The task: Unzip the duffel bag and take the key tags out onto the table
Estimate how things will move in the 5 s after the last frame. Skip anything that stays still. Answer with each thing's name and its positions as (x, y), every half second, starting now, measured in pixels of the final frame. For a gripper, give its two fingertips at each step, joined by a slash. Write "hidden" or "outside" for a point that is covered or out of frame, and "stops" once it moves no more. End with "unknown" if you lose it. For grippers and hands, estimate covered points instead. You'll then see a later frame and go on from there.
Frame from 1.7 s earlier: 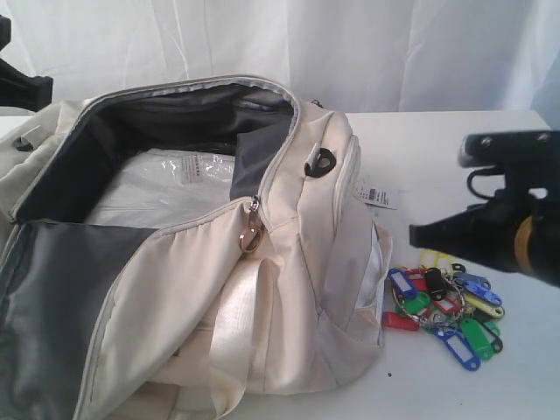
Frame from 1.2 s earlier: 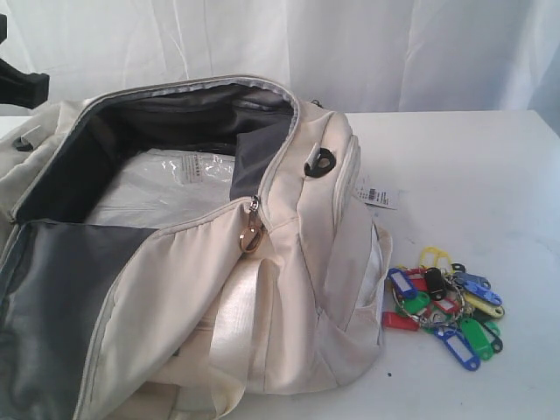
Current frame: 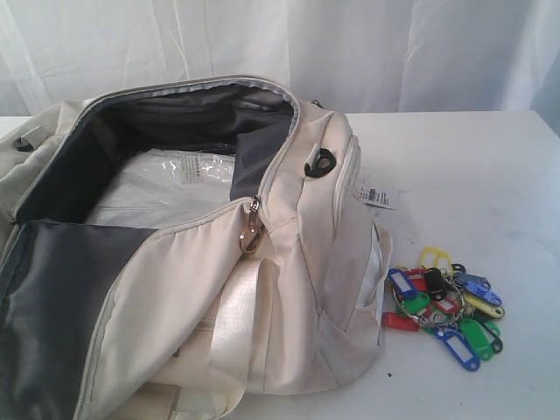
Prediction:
robot's left gripper: outside outside outside outside (4, 359)/(8, 362) outside/(2, 400) outside outside stops

